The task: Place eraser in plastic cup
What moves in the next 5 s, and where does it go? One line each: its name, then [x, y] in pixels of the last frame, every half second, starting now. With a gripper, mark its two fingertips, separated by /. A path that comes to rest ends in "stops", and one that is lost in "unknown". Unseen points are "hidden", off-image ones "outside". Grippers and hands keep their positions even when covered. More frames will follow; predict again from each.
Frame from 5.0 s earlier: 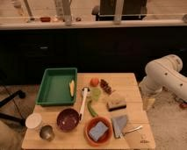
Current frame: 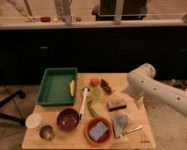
robot's right gripper: [137, 107]/[121, 93] [135, 107]/[118, 94] [132, 108]/[116, 96] [129, 109]/[113, 99] [128, 109]/[113, 98] [126, 110]/[113, 97] [125, 111]/[114, 96] [124, 110]/[114, 95] [123, 110]/[114, 95] [122, 110]/[113, 97] [119, 107]/[116, 101]

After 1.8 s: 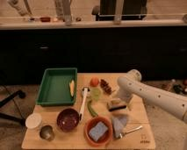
whiteboard eraser: [117, 105] [117, 105] [117, 105] [117, 105] [117, 105] [117, 105] [117, 105] [116, 105] [115, 104] [114, 103] [113, 103]
robot's right gripper: [129, 109]/[113, 98] [127, 110]/[113, 97] [126, 111]/[114, 96] [124, 110]/[114, 95] [123, 110]/[114, 95] [122, 111]/[113, 96] [120, 108]/[115, 99] [118, 104]/[117, 103] [118, 104]/[117, 103] [118, 103]/[117, 102] [119, 101]/[118, 100]

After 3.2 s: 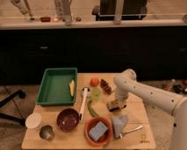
whiteboard eraser: [117, 105] [116, 105] [114, 104] [113, 103] [112, 102] [111, 101] [110, 101] [109, 100] [108, 99] [107, 98] [106, 97]
robot's right gripper: [119, 107]/[116, 101] [118, 104]/[117, 103] [118, 104]/[117, 103] [118, 103]/[118, 102] [119, 99]/[118, 98] [117, 97]/[117, 96] [115, 96]/[114, 95] [111, 95]/[111, 94] [109, 94]/[109, 93] [108, 95]/[108, 94] [107, 95]/[107, 94]

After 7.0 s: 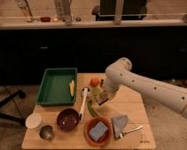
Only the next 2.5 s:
whiteboard eraser: [104, 97] [99, 97] [95, 96] [94, 95] [93, 94] [92, 94]
robot's right gripper: [106, 94]/[105, 93] [101, 92]/[100, 91] [95, 93]/[94, 92] [94, 91]/[93, 90] [93, 88]/[92, 87] [93, 89]/[92, 88]

